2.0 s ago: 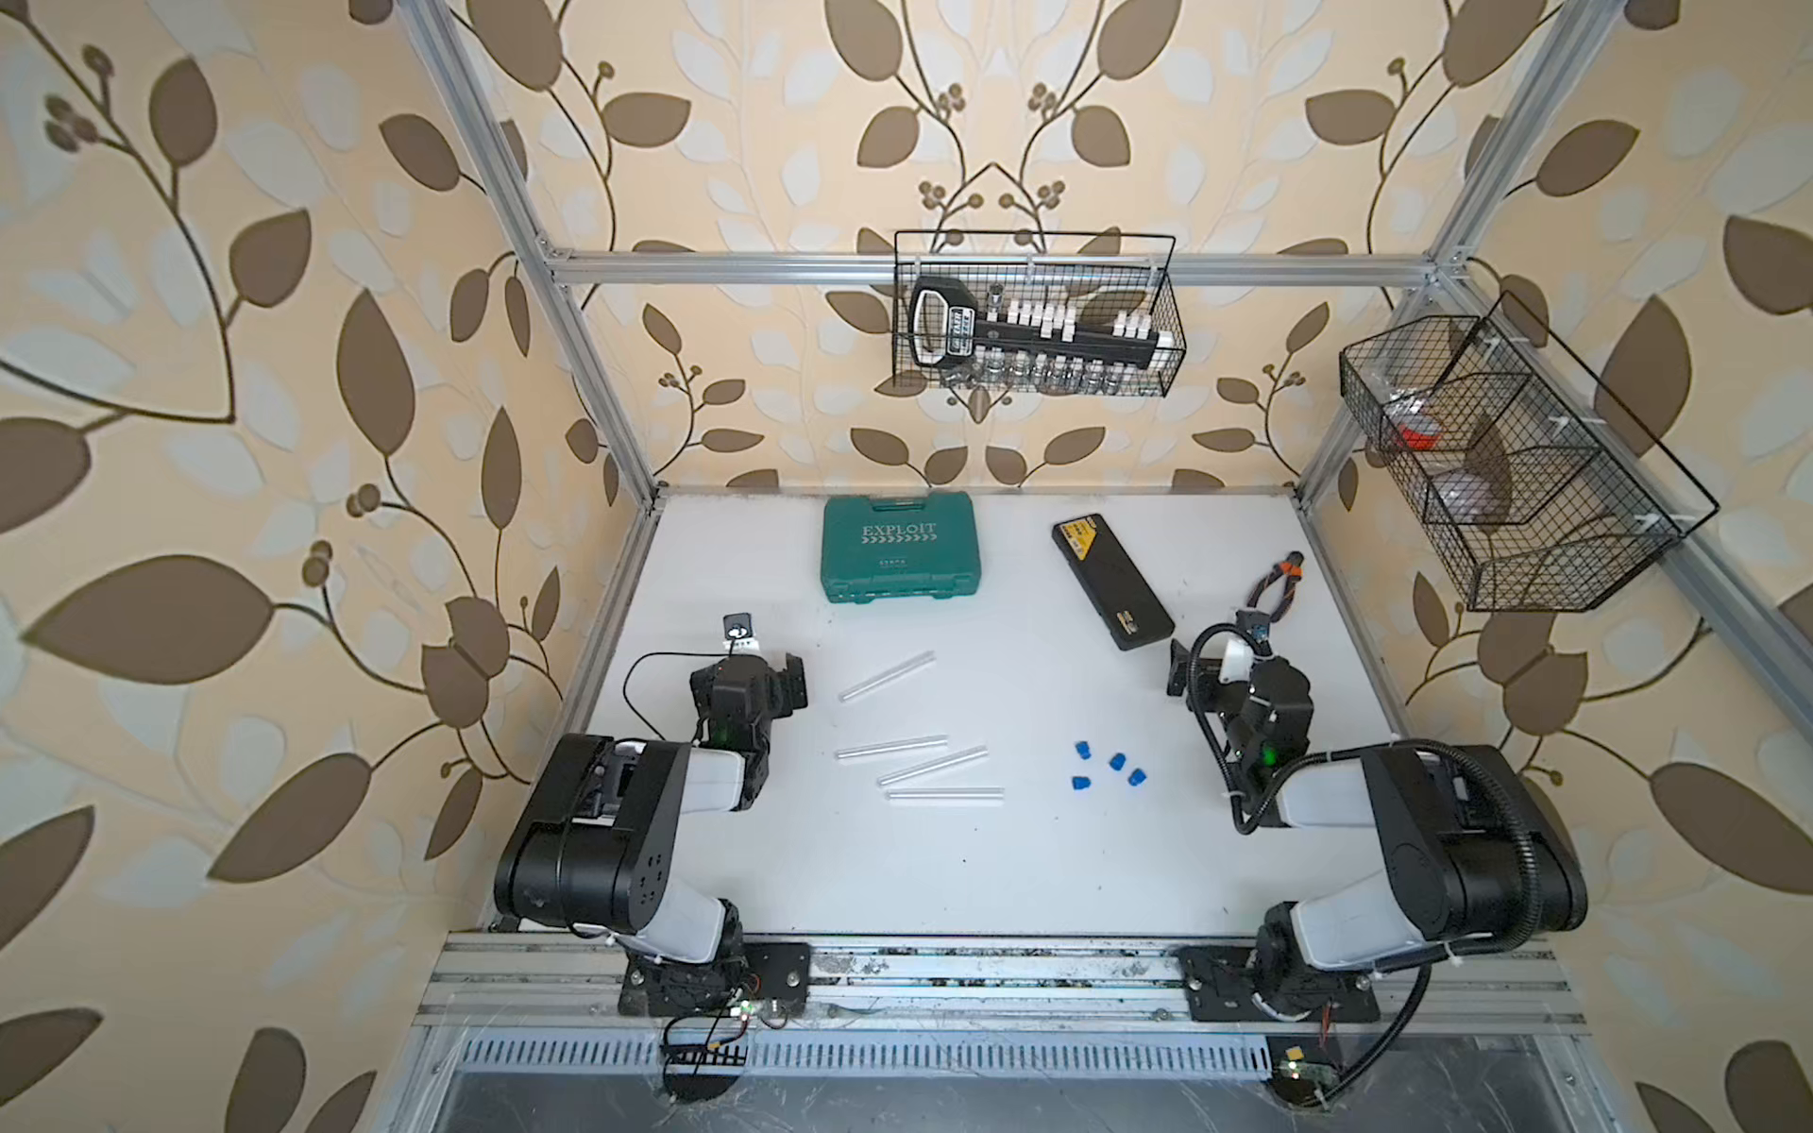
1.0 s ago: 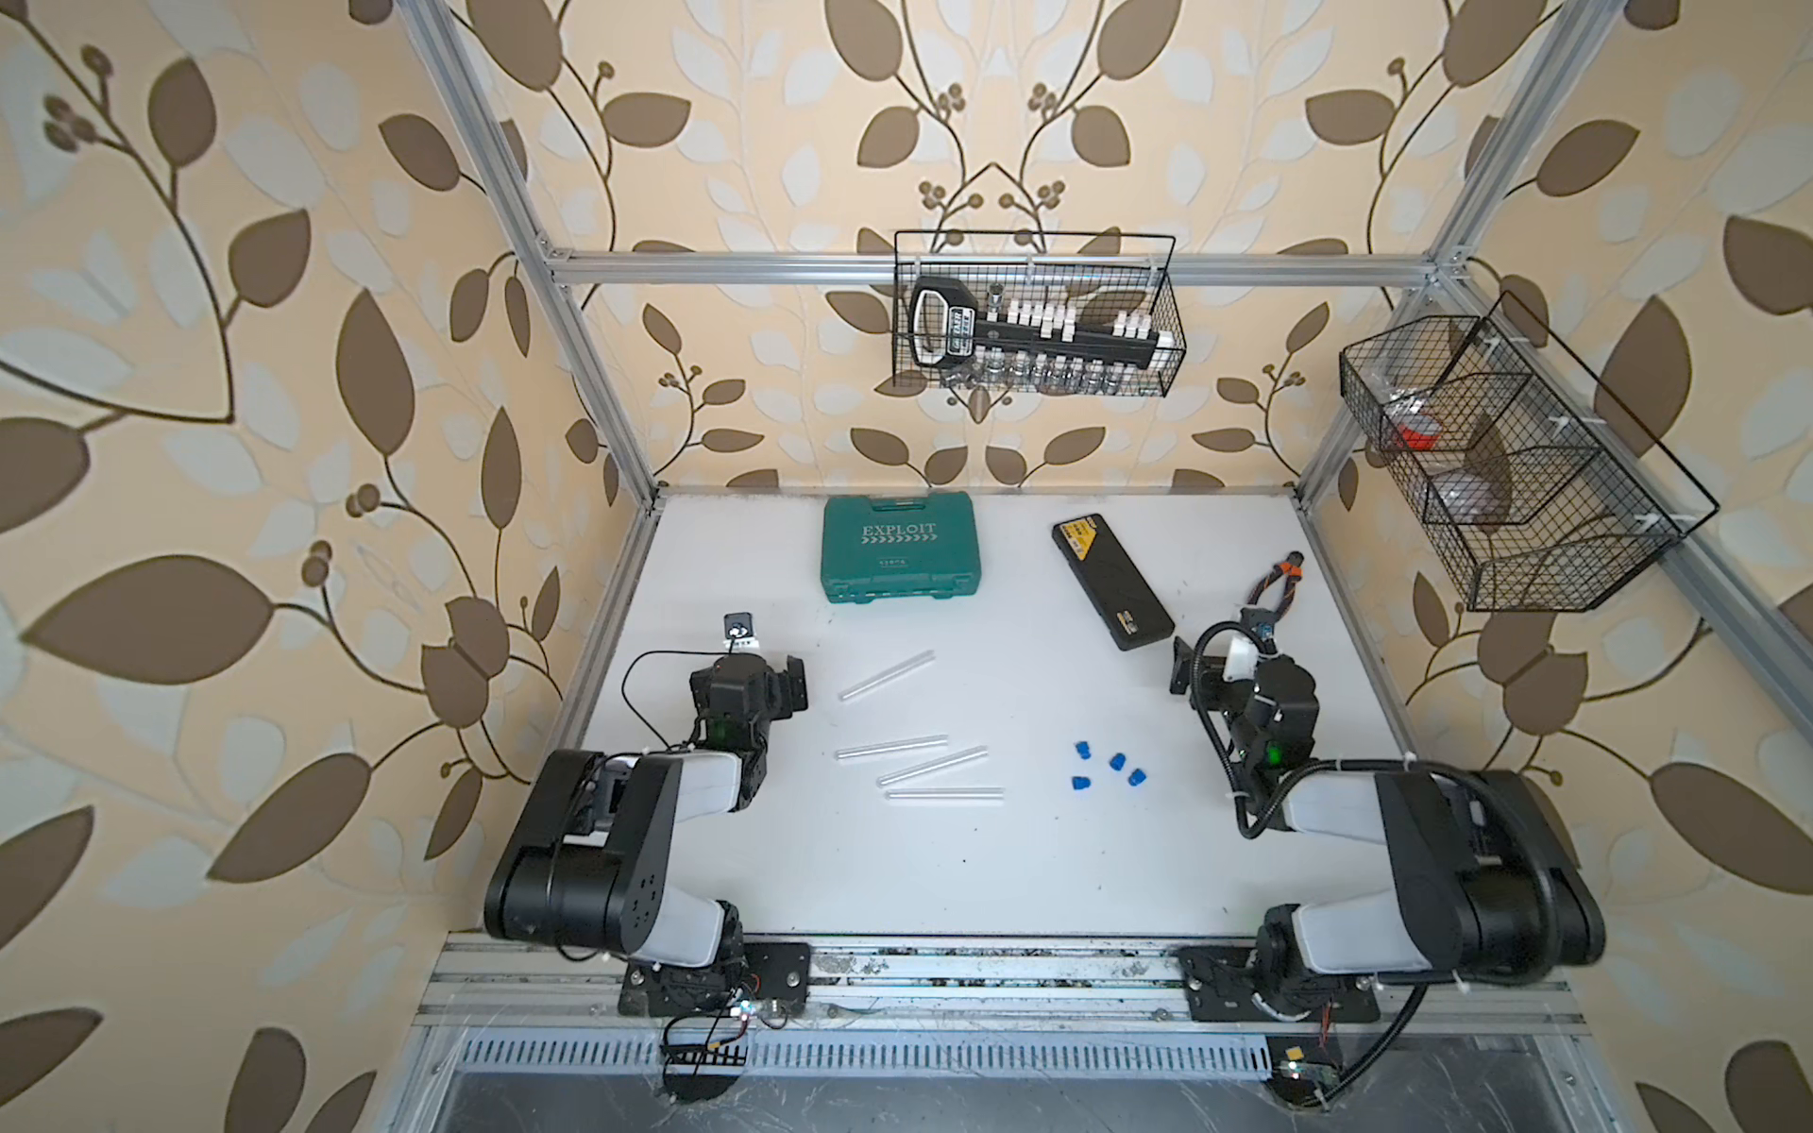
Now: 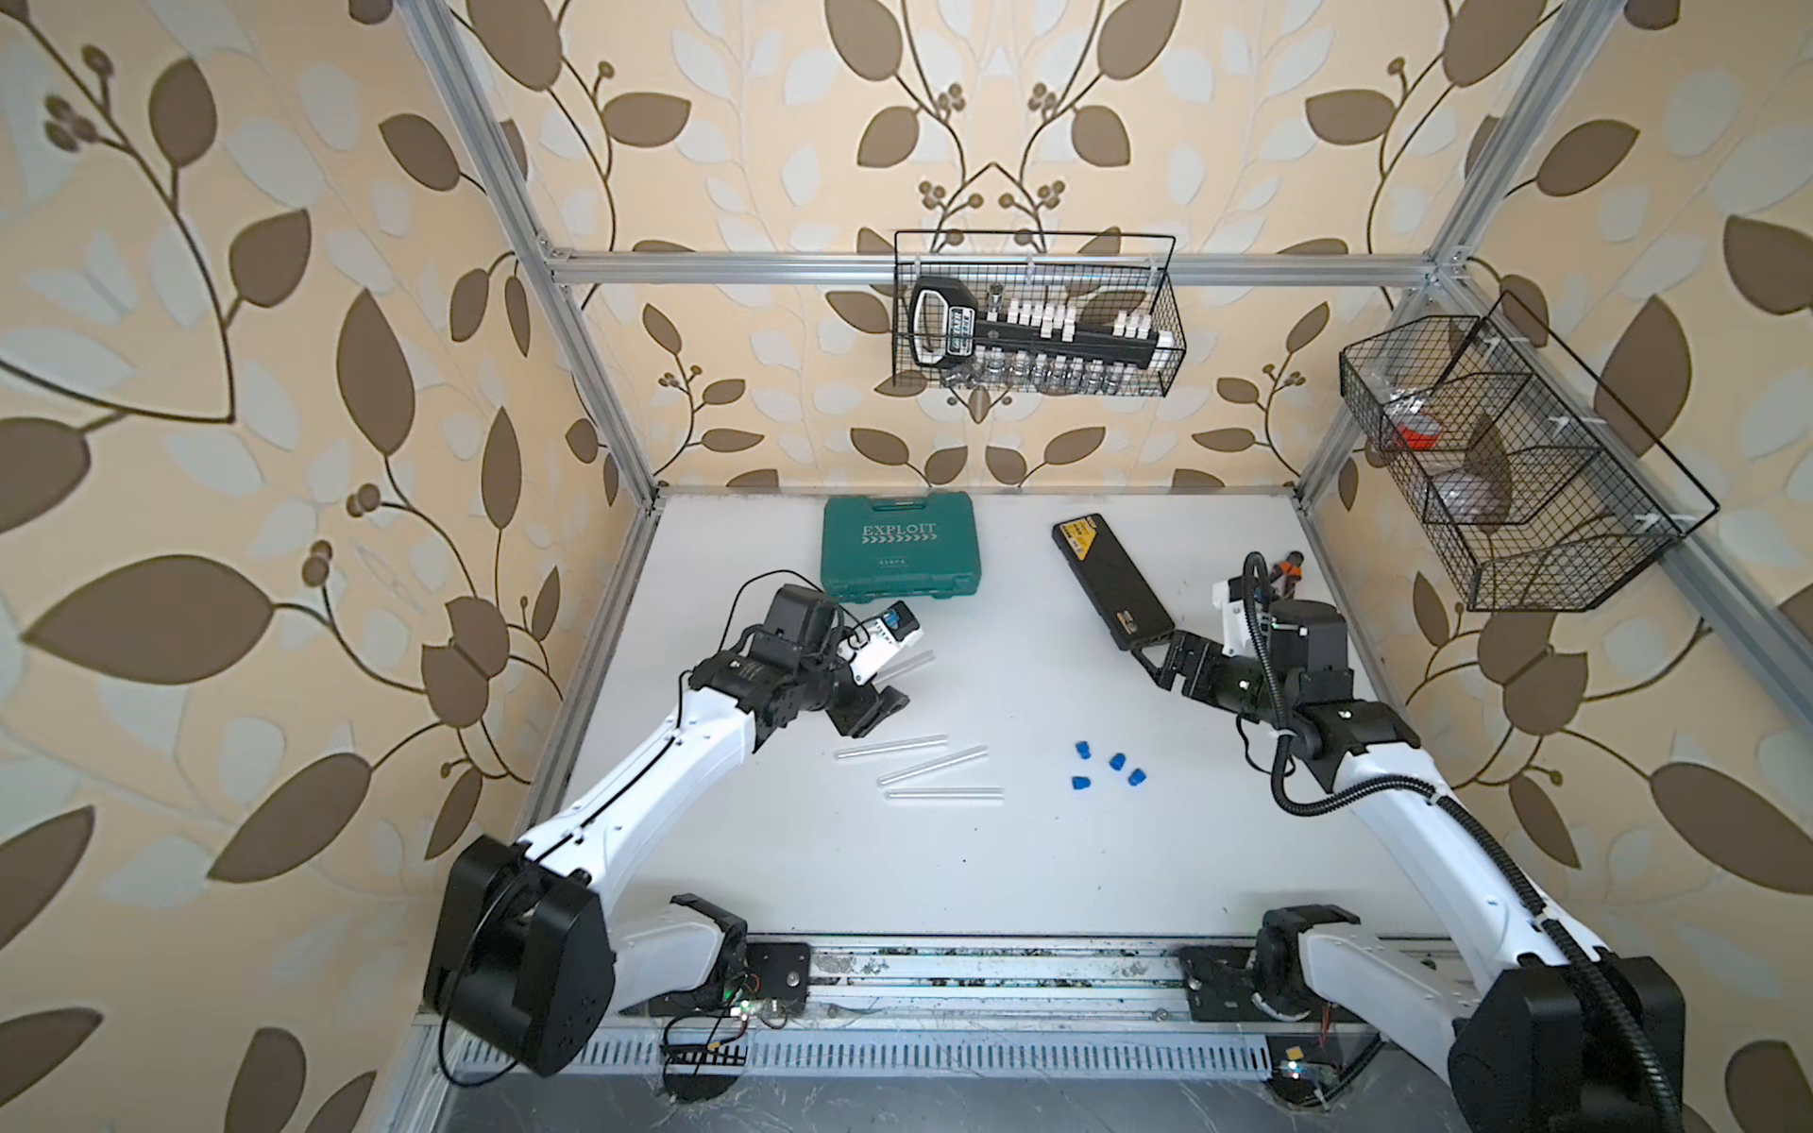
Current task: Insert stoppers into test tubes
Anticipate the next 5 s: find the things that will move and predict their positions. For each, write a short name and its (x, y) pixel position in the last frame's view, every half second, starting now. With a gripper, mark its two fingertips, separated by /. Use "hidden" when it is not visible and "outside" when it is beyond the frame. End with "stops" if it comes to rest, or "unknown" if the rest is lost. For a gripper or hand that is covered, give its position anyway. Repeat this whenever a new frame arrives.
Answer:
clear test tube: (887, 677) (887, 677) (887, 677) (887, 677) (887, 677) (887, 677) (907, 661) (928, 684) (939, 694) (947, 697) (955, 700)
robot's left gripper: (876, 663)/(902, 701) (879, 656)/(897, 687) (881, 662)/(893, 685) (882, 674)/(891, 691) (882, 677)/(886, 686) (884, 675)/(887, 681) (909, 643)/(913, 651) (935, 675)/(938, 683) (960, 691)/(961, 700) stops
robot's right gripper: (1135, 647)/(1182, 664) (1144, 650)/(1192, 667) (1143, 650)/(1191, 670) (1144, 649)/(1190, 671) (1143, 649)/(1189, 672) (1141, 651)/(1188, 675) (1127, 647)/(1170, 670) (1046, 658)/(1086, 665) (1002, 677)/(1033, 686) (999, 679)/(1014, 686) (996, 676)/(1008, 681)

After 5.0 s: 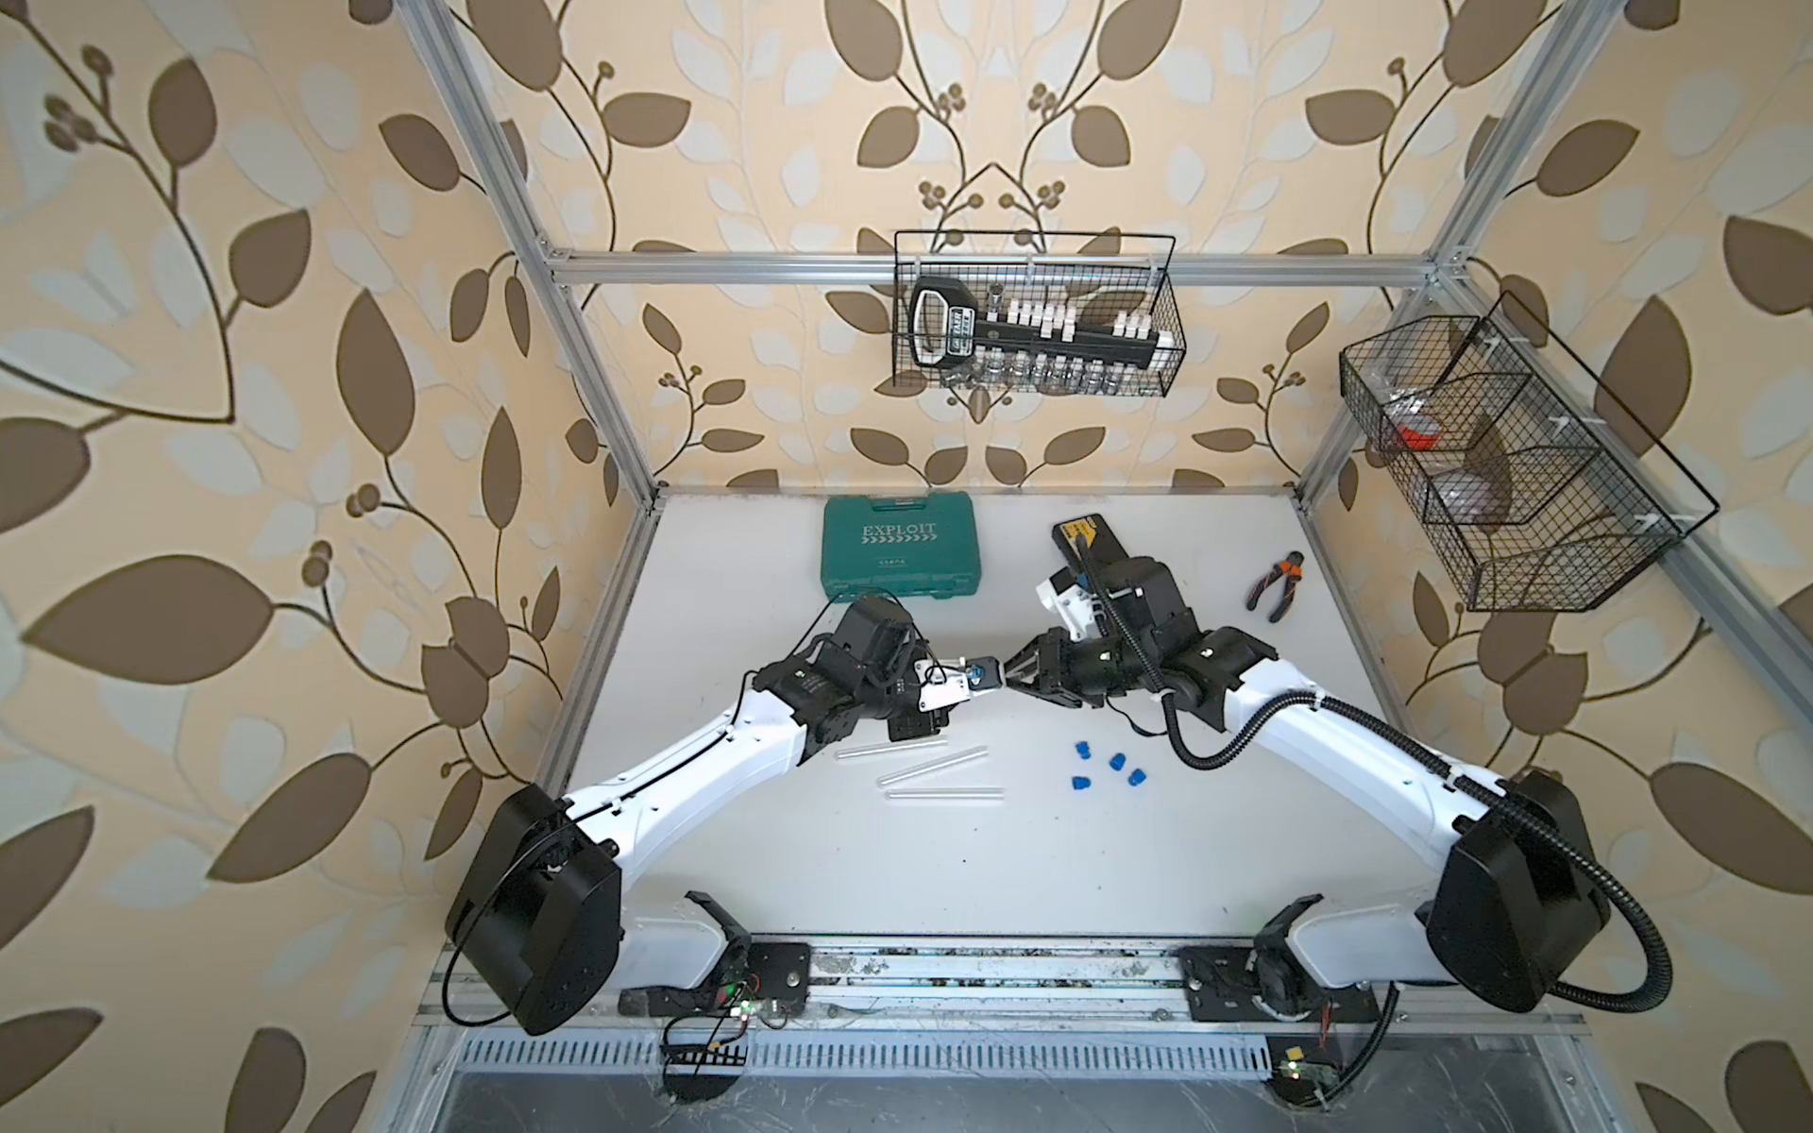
clear test tube: (955, 700) (954, 700) (951, 706) (945, 713) (941, 716) (928, 682) (904, 634) (898, 632) stops
robot's left gripper: (963, 687)/(964, 696) (964, 685)/(965, 695) (945, 676)/(952, 715) (952, 688)/(957, 713) (953, 698)/(955, 708) (940, 675)/(945, 685) (888, 633)/(896, 638) stops
robot's right gripper: (996, 676)/(1008, 681) (998, 676)/(1005, 680) (998, 683)/(1001, 685) (994, 691)/(997, 692) (992, 691)/(996, 693) (1035, 667)/(1052, 663) (1082, 678)/(1117, 653) (1110, 706)/(1135, 670) (1085, 725)/(1112, 706) (1076, 735)/(1101, 726) (1074, 742)/(1091, 736)

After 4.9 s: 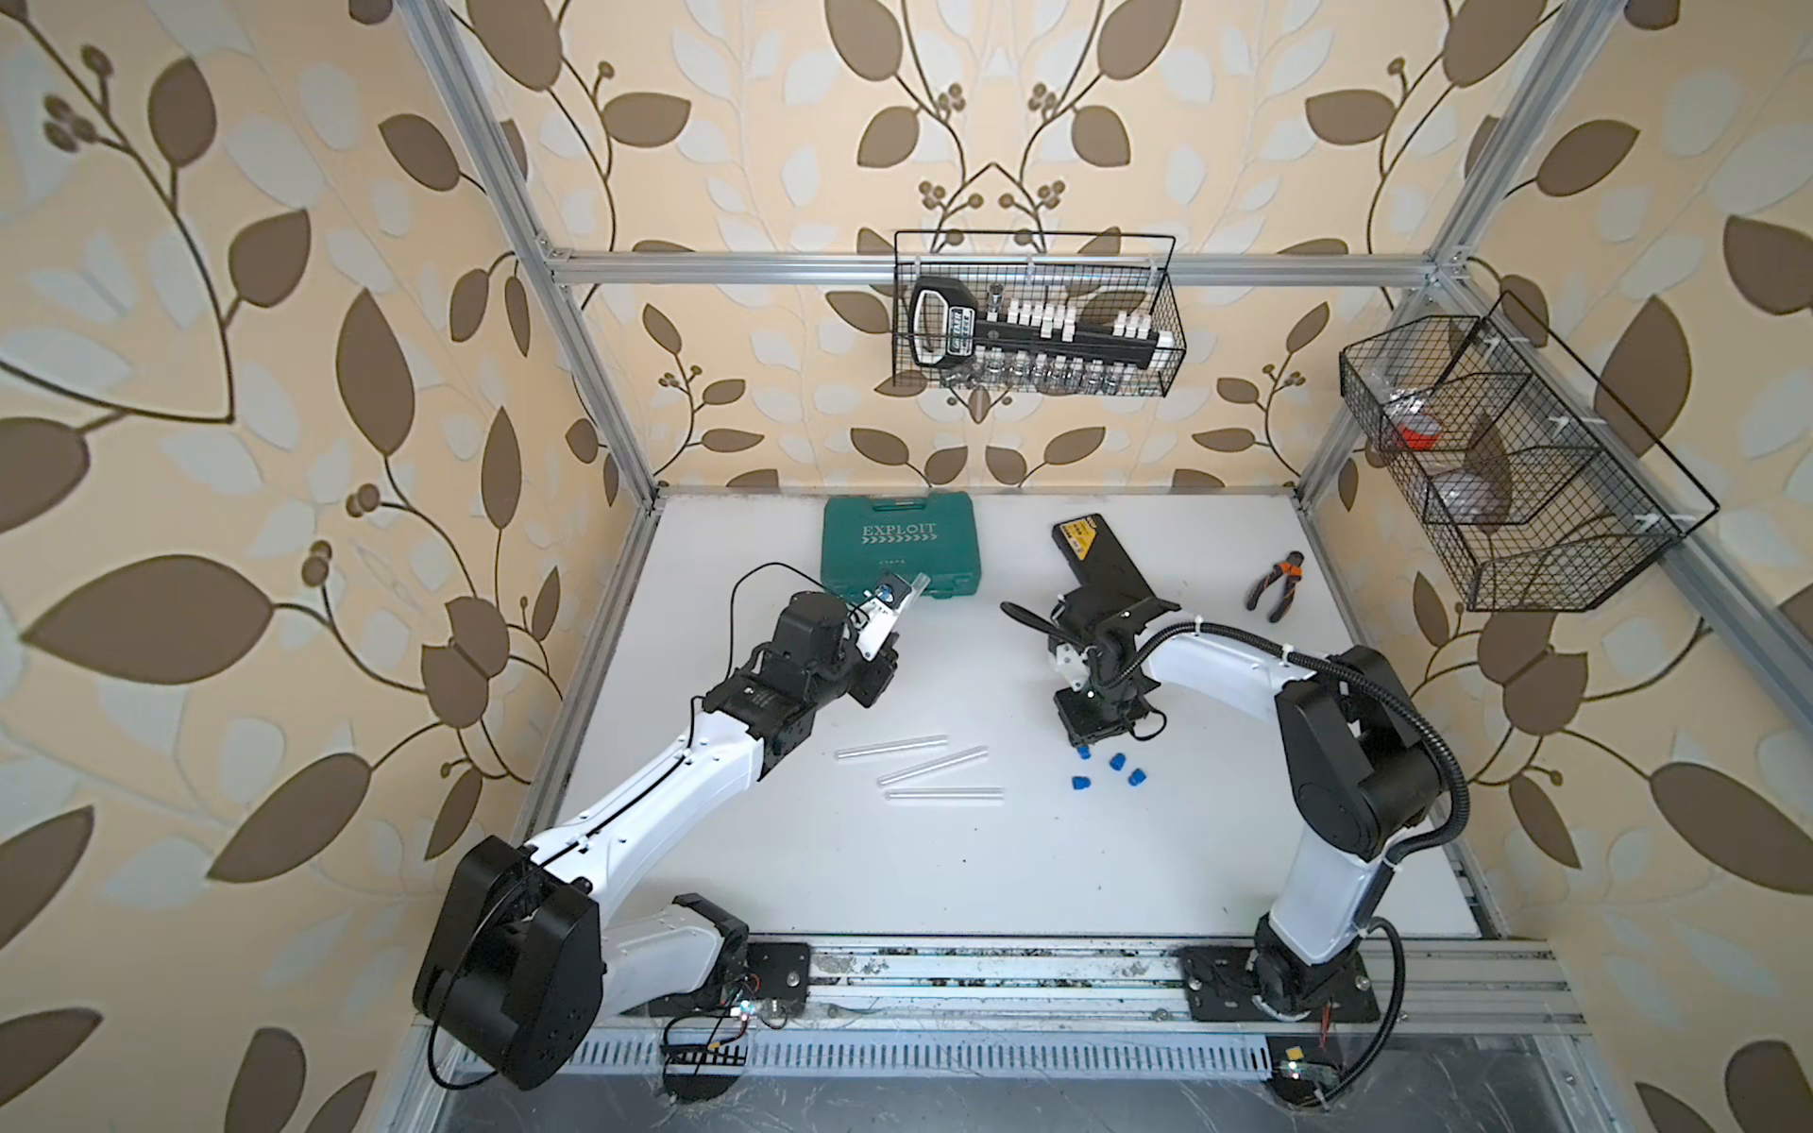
blue stopper: (1082, 748) (1082, 750) (1073, 733) (1051, 709) (1049, 723) stops
robot's right gripper: (1073, 742)/(1092, 736) (1076, 748)/(1090, 743) (1078, 749)/(1086, 746) (1050, 701)/(1055, 704) (1052, 713)/(1055, 717) (1052, 732)/(1055, 736) (1051, 718)/(1064, 739) (1105, 590)/(1135, 600) (1074, 717)/(1075, 679) (1060, 739)/(1052, 711) (1058, 740)/(1052, 718)

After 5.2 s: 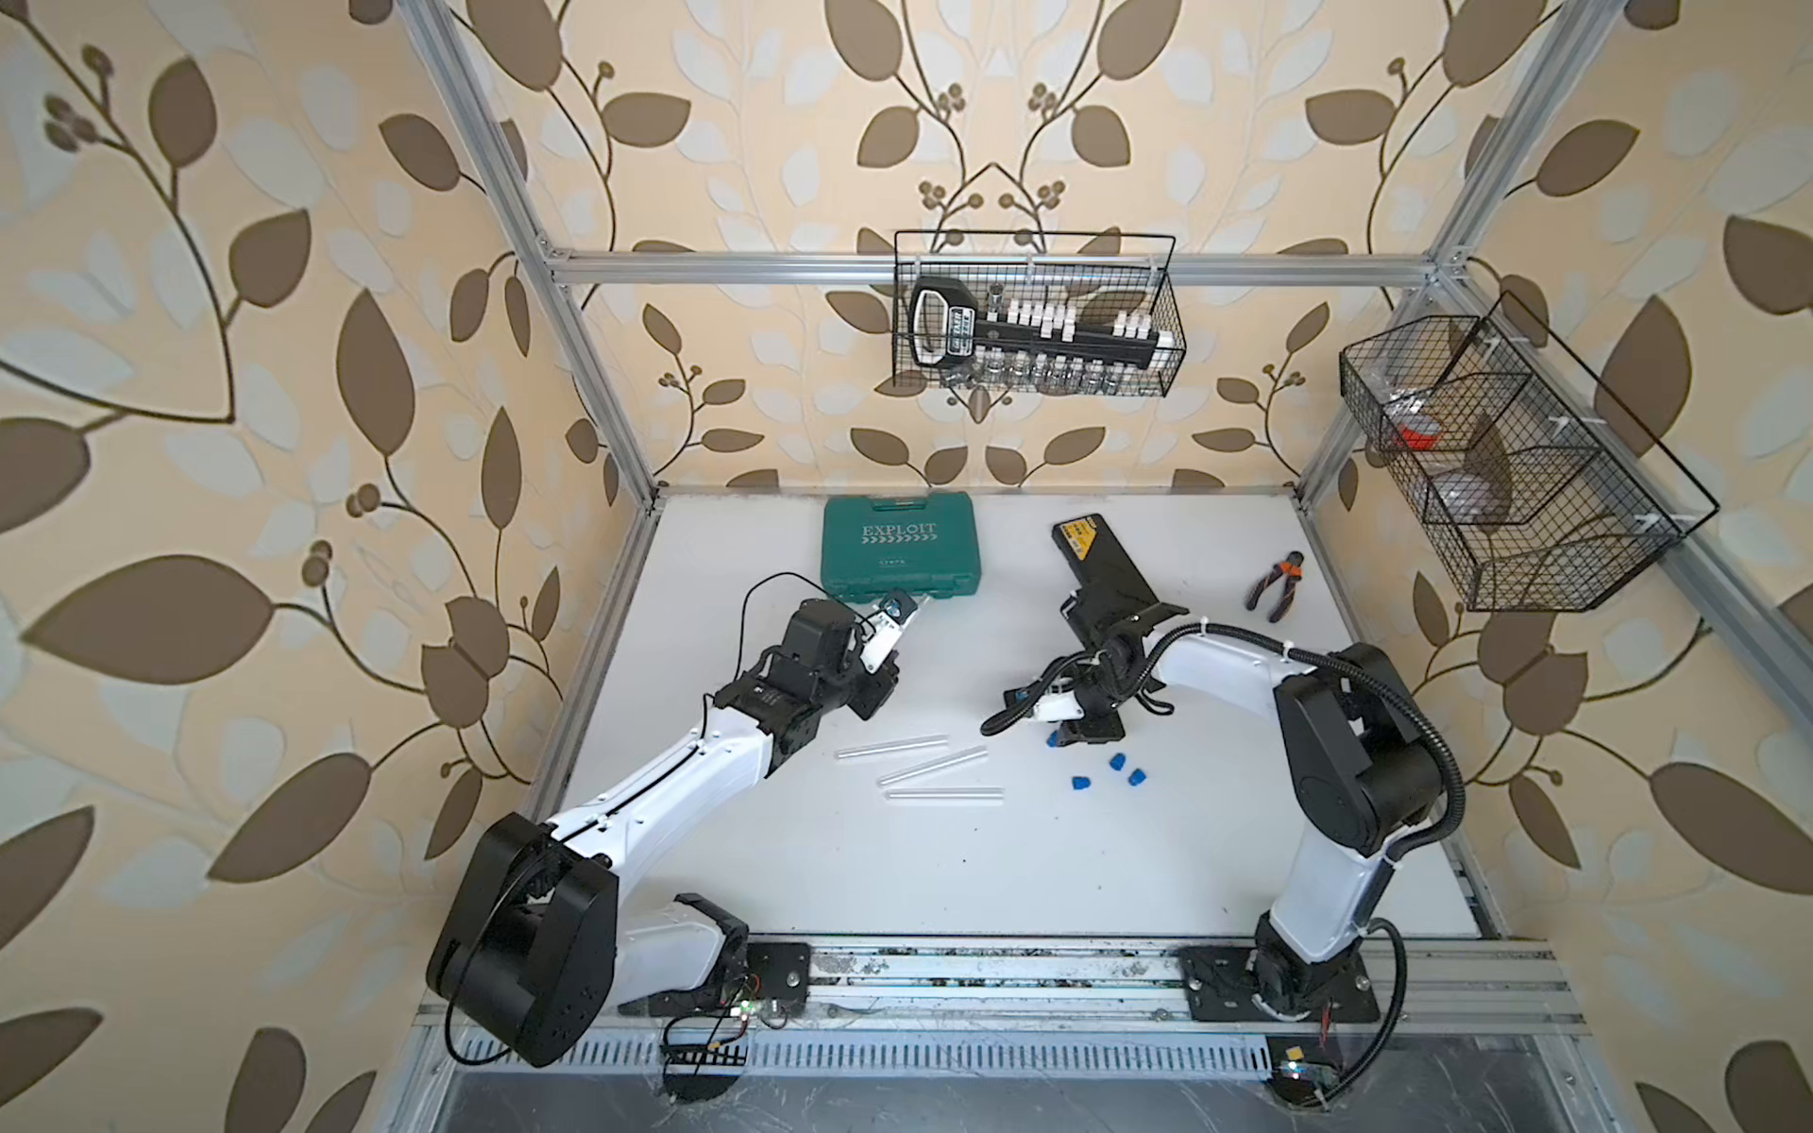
clear test tube: (895, 640) (895, 640) (896, 640) (897, 648) (896, 684) (914, 703) (935, 704) (953, 706) stops
blue stopper: (1054, 736) (1054, 738) (1051, 740) (1048, 735) (1046, 706) (1035, 699) (1023, 709) (1014, 718) (1011, 722) (1011, 731) (1006, 736)
robot's left gripper: (886, 649)/(893, 655) (888, 651)/(895, 657) (890, 652)/(897, 658) (892, 650)/(898, 657) (889, 677)/(894, 686) (914, 691)/(915, 701) (933, 688)/(932, 697) (941, 695)/(939, 704) stops
robot's right gripper: (1059, 744)/(1053, 724) (1061, 751)/(1056, 734) (1059, 749)/(1057, 740) (1055, 748)/(1054, 742) (1054, 708)/(1055, 703) (1040, 707)/(1041, 702) (1026, 722)/(1027, 718) (1019, 726)/(1020, 722) (1019, 732)/(1019, 728) (1018, 738)/(1018, 734) (1009, 744)/(1010, 741)

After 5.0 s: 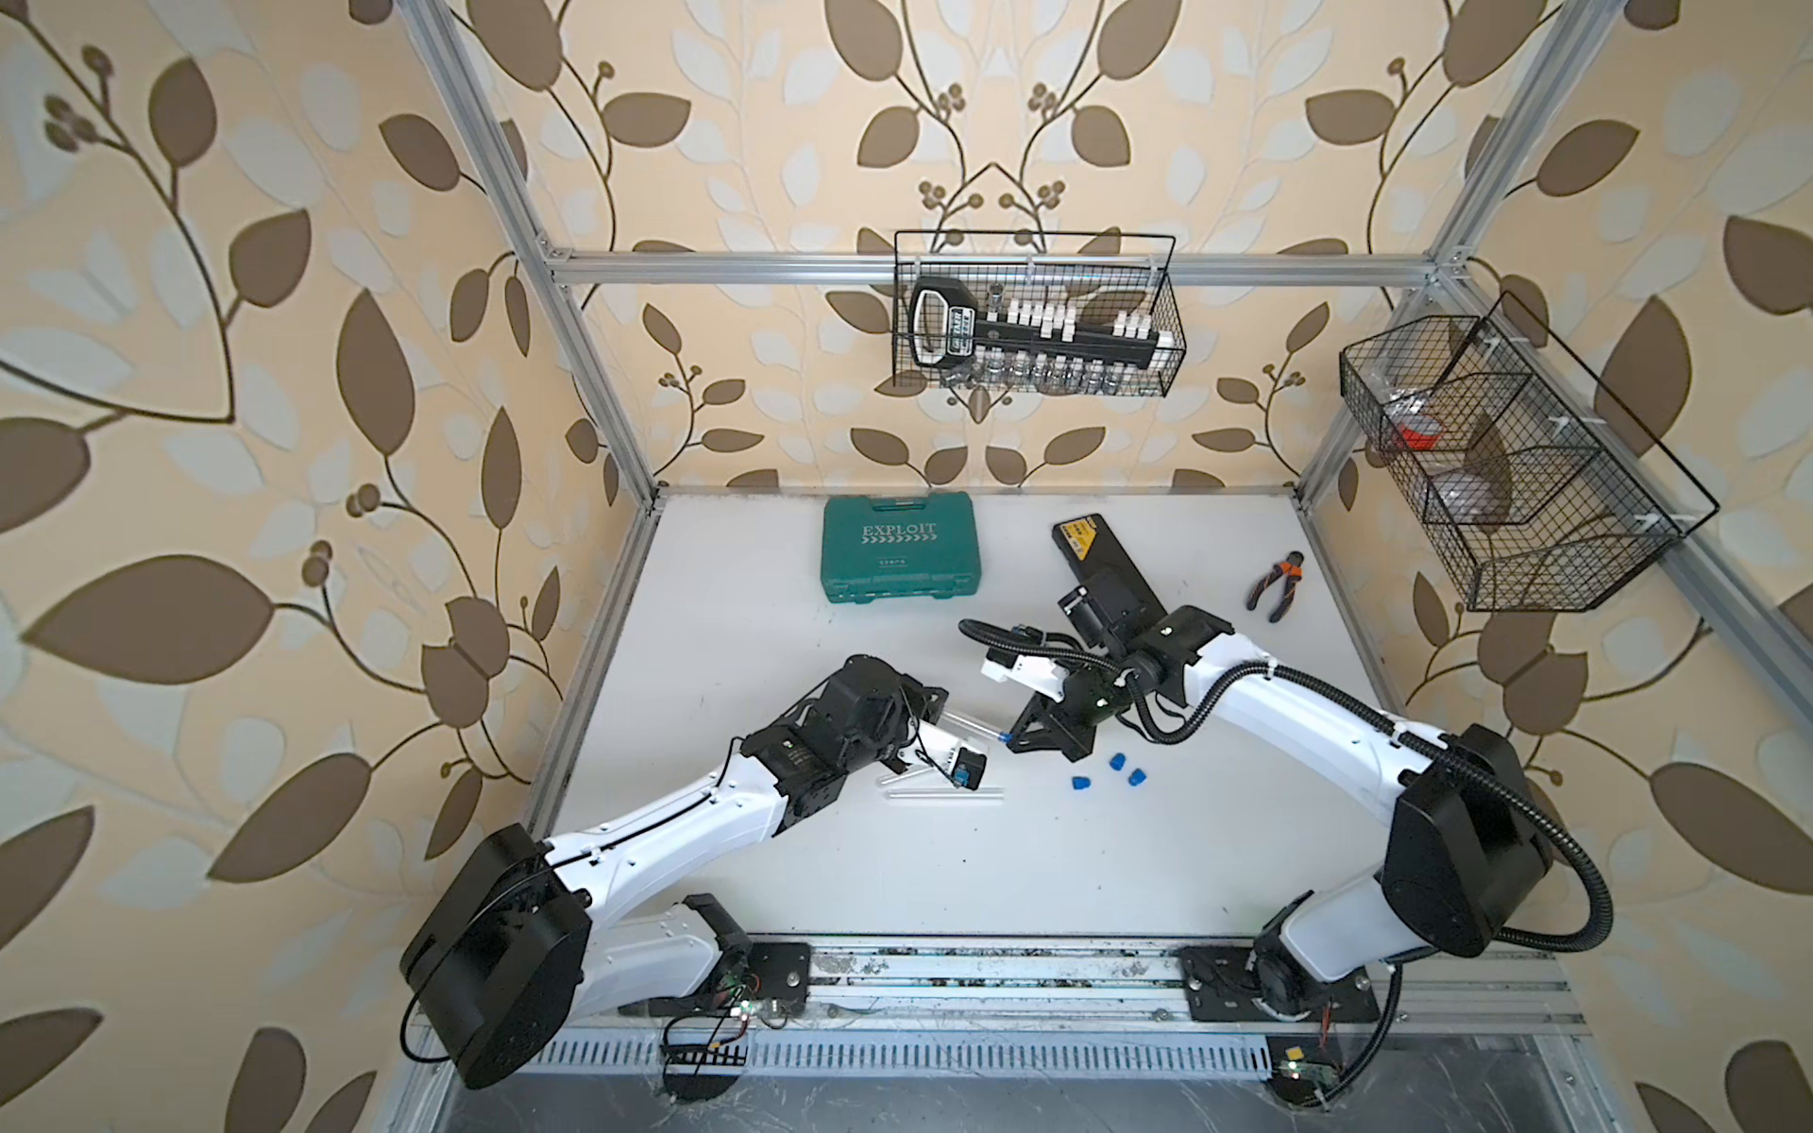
clear test tube: (952, 717) (949, 717) (943, 711) (968, 741) (959, 683) (960, 667) (960, 668) (960, 677) (963, 680) (945, 669) (926, 658)
blue stopper: (1006, 736) (1000, 739) (994, 739) (1022, 769) (1001, 655) (994, 627) (994, 629) (994, 637) (997, 640) (985, 640) (973, 640)
robot's left gripper: (945, 698)/(942, 706) (940, 695)/(937, 703) (942, 688)/(937, 695) (974, 724)/(970, 732) (962, 671)/(967, 681) (975, 659)/(981, 669) (978, 665)/(984, 674) (979, 670)/(985, 680) (978, 679)/(983, 689) (919, 666)/(925, 674) (890, 658)/(894, 666)
robot's right gripper: (1009, 744)/(1010, 741) (1001, 744)/(1002, 741) (994, 742)/(995, 740) (987, 653)/(997, 621) (1043, 620)/(1053, 623) (1007, 623)/(1010, 638) (1002, 613)/(1002, 627) (997, 626)/(998, 638) (1001, 626)/(1002, 639) (1120, 570)/(1128, 589) (1135, 590)/(1153, 607)

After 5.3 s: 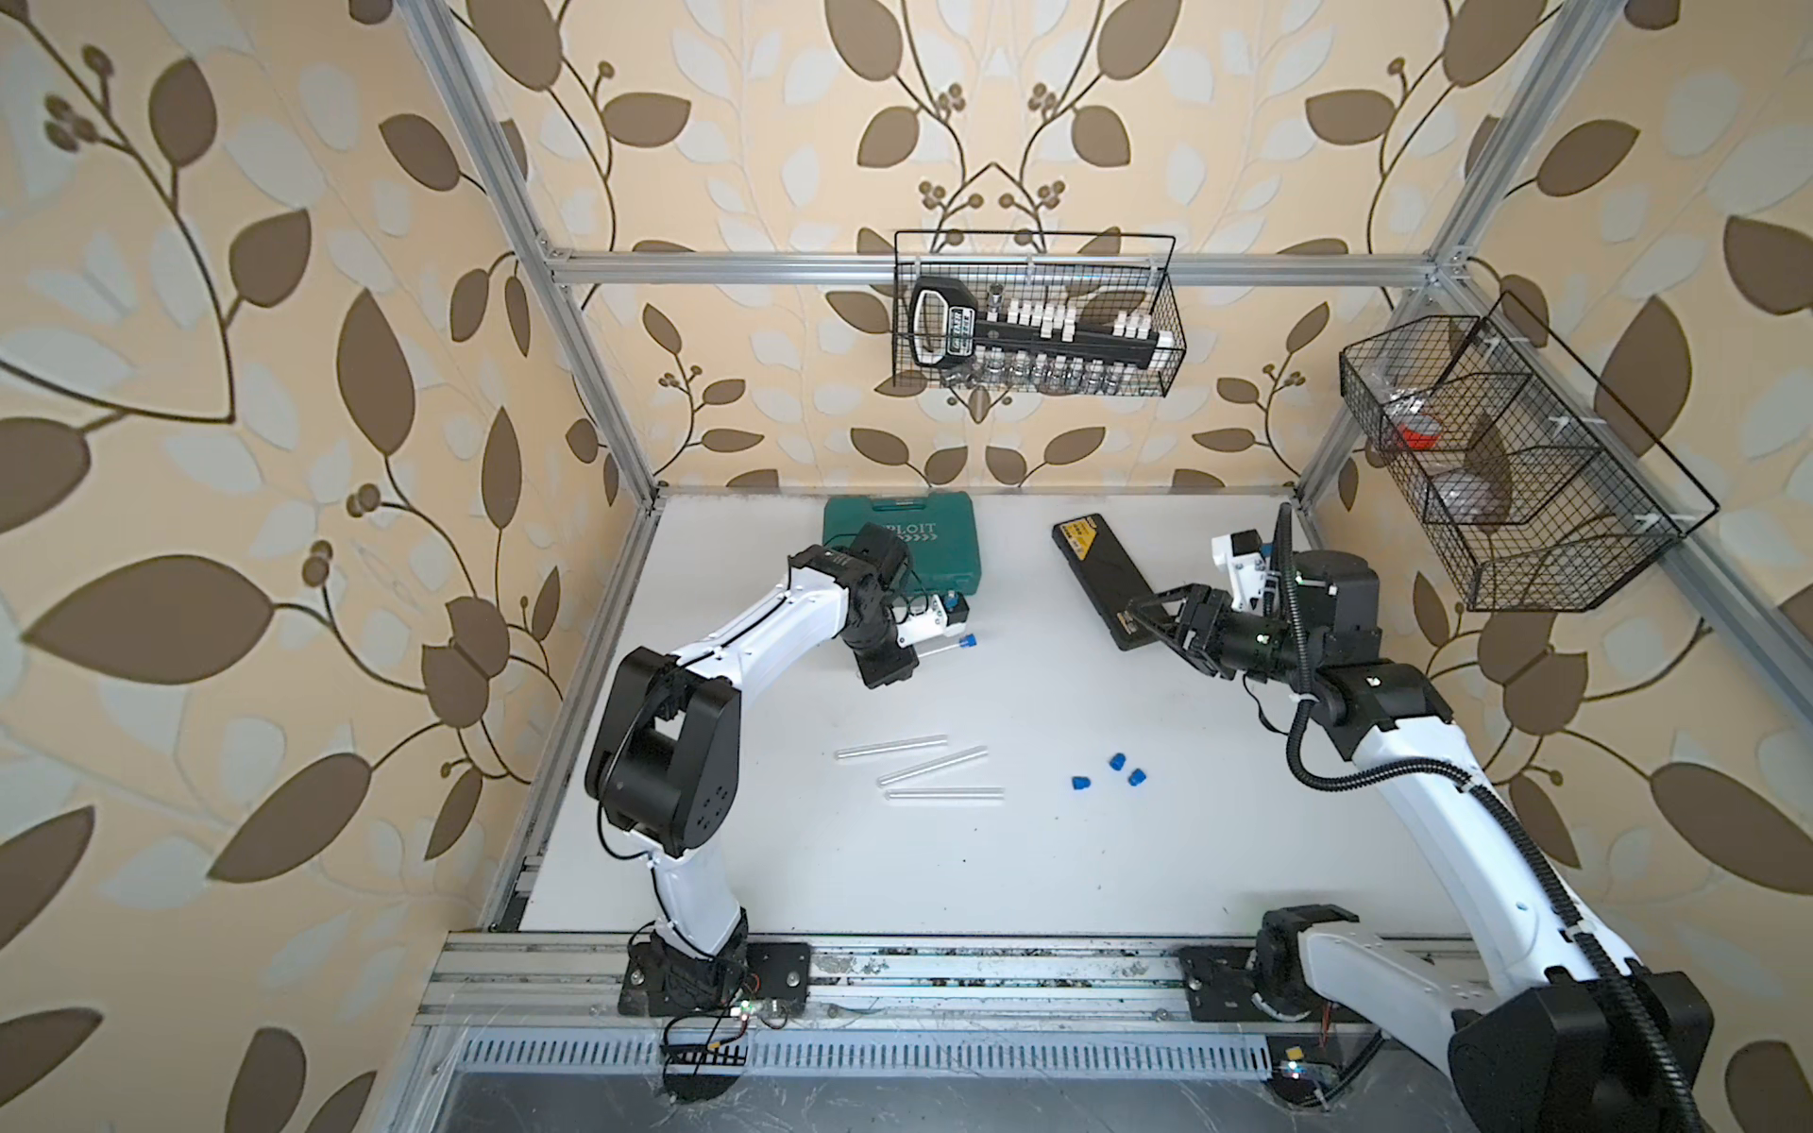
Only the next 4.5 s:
robot's left gripper: (903, 669)/(906, 676) (898, 688)/(900, 695) (900, 687)/(902, 694) (902, 688)/(903, 695) (902, 682)/(906, 695) (905, 670)/(910, 689) (901, 696)/(905, 718) (882, 727)/(883, 749) stops

